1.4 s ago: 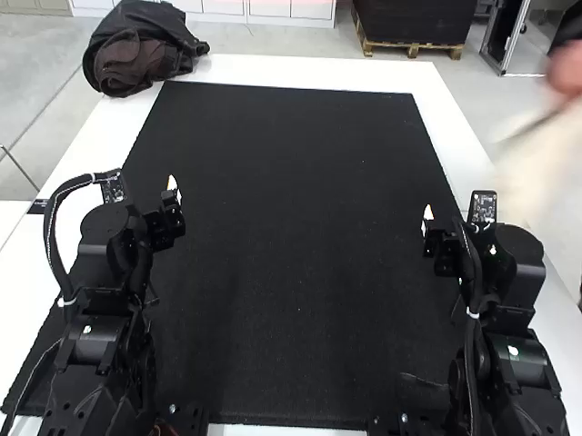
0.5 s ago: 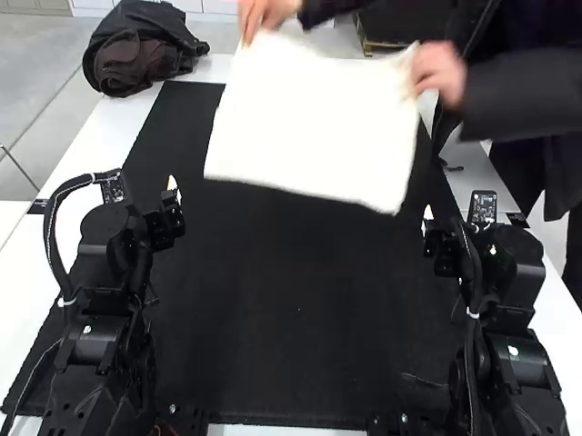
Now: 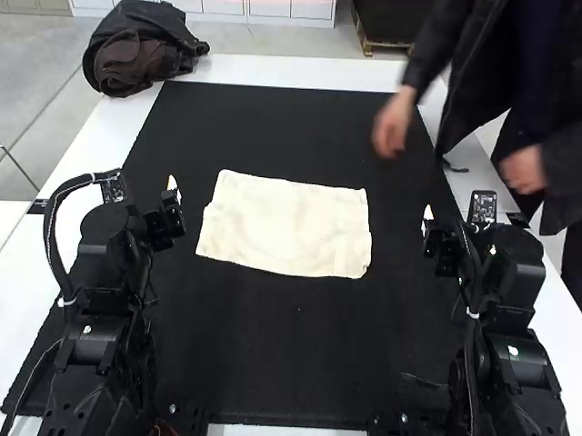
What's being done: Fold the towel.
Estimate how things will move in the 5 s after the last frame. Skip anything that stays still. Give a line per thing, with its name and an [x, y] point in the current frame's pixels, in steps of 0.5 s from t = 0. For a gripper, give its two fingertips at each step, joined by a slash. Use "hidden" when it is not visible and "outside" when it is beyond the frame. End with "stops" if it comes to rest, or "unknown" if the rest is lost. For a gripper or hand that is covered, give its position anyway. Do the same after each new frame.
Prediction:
robot's left gripper: [128, 198]/[171, 180] [128, 198]/[171, 180] [128, 198]/[171, 180] [128, 198]/[171, 180] [127, 194]/[171, 178] [125, 189]/[172, 179] [106, 143]/[160, 140] [98, 30]/[159, 36] [156, 137]/[196, 142] [170, 164]/[206, 171] [178, 172]/[213, 177]
robot's right gripper: [432, 207]/[479, 204] [431, 207]/[478, 204] [431, 207]/[478, 204] [431, 207]/[478, 204] [430, 208]/[477, 203] [430, 209]/[477, 202] [446, 168]/[500, 156] [474, 37]/[535, 30] [421, 138]/[459, 141] [393, 171]/[427, 169] [372, 180]/[403, 175]

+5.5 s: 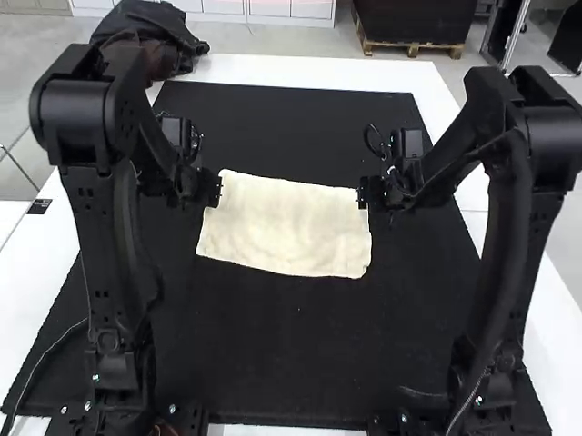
robot's left gripper: [187, 181]/[219, 186] [191, 180]/[222, 184] [194, 184]/[224, 189] [194, 182]/[224, 187] [202, 188]/[222, 190] [217, 189]/[217, 189] [214, 183]/[214, 183] [211, 171]/[211, 171] [206, 175]/[206, 175] [203, 182]/[203, 182] [201, 194]/[201, 194]
robot's right gripper: [359, 192]/[389, 186] [356, 193]/[384, 188] [347, 194]/[375, 187] [349, 200]/[377, 193] [353, 201]/[371, 197] [360, 198]/[360, 198] [360, 194]/[360, 194] [363, 178]/[363, 178] [363, 186]/[363, 186] [366, 198]/[366, 198] [368, 212]/[368, 212]

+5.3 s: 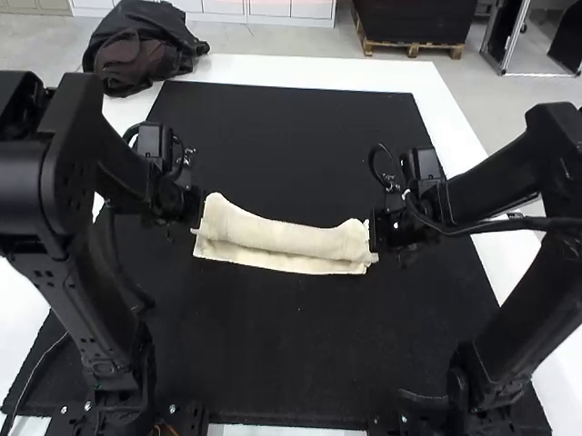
robot's left gripper: [200, 206]/[200, 206] [199, 225]/[199, 225] [183, 228]/[204, 232] [158, 225]/[194, 226] [152, 207]/[189, 208] [152, 207]/[189, 208] [151, 206]/[189, 206] [150, 200]/[188, 200] [143, 201]/[182, 200] stops
robot's right gripper: [368, 230]/[369, 230] [369, 242]/[369, 242] [358, 248]/[380, 243] [360, 246]/[389, 242] [355, 248]/[384, 244] [348, 242]/[376, 239] [345, 239]/[373, 235] [348, 245]/[372, 242] [365, 243]/[365, 243] [362, 225]/[362, 225] [362, 213]/[362, 213]

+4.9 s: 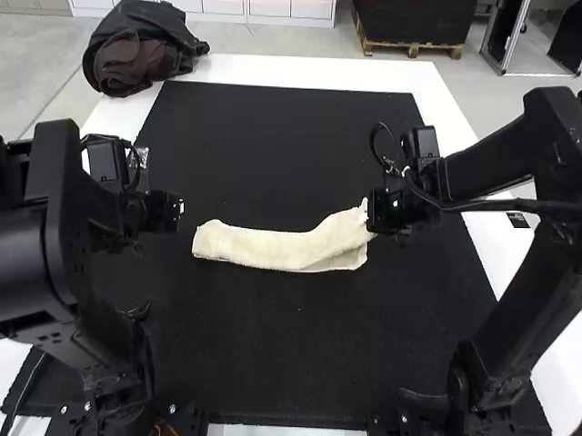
cream towel: [286, 244] [279, 241] [271, 239] [261, 237] [252, 234] [242, 233] [235, 233] [230, 237] [225, 242] stops
robot's left gripper: [142, 202]/[180, 201] [141, 201]/[180, 200] [141, 200]/[180, 198] [141, 199]/[179, 197] [138, 200]/[177, 198] [111, 201]/[152, 196] [102, 204]/[145, 197] [93, 207]/[136, 201] [90, 210]/[134, 204] stops
robot's right gripper: [363, 216]/[363, 216] [340, 203]/[340, 203] [313, 199]/[313, 199] [282, 192]/[282, 192] [252, 192]/[252, 192] [233, 188]/[233, 188] [215, 191]/[215, 191] [199, 202]/[204, 201] [178, 186]/[205, 180] [209, 174]/[235, 154] [236, 215]/[252, 182]

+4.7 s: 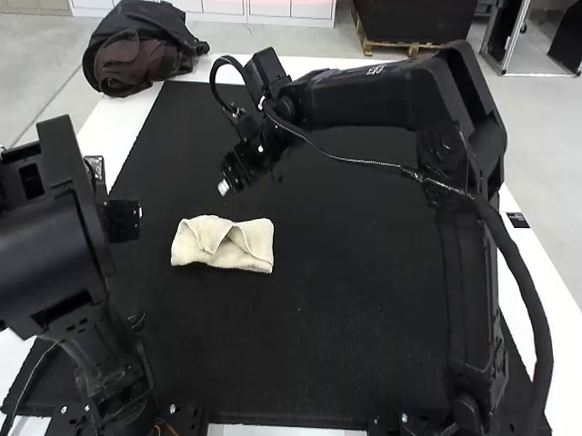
robot's right gripper: [220, 183]/[242, 157] [237, 224]/[251, 190] [227, 240]/[237, 201] [232, 232]/[240, 189] [221, 233]/[227, 189] [220, 231]/[227, 187] [225, 245]/[231, 200] [221, 242]/[228, 198] [222, 252]/[228, 209] [225, 240]/[231, 201] [227, 221]/[227, 221]

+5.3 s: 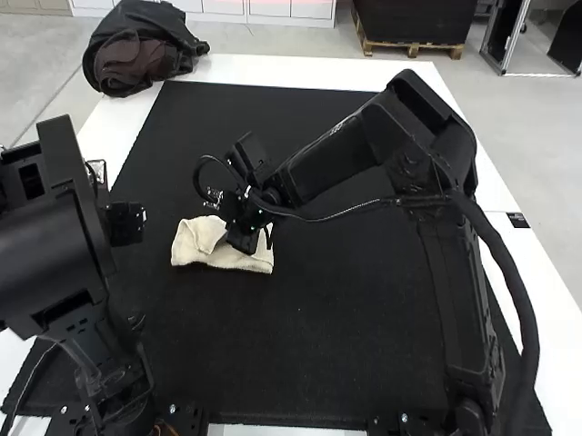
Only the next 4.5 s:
cream towel: [223, 243] [222, 245] [221, 246] [220, 251] stops
robot's right gripper: [226, 226]/[226, 226] [219, 238]/[219, 238] [216, 242]/[216, 241] [212, 266]/[219, 238] [211, 271]/[221, 229] [211, 251]/[223, 209] [222, 237]/[235, 198] [226, 239]/[239, 199] [224, 230]/[234, 209] [218, 226]/[218, 226]

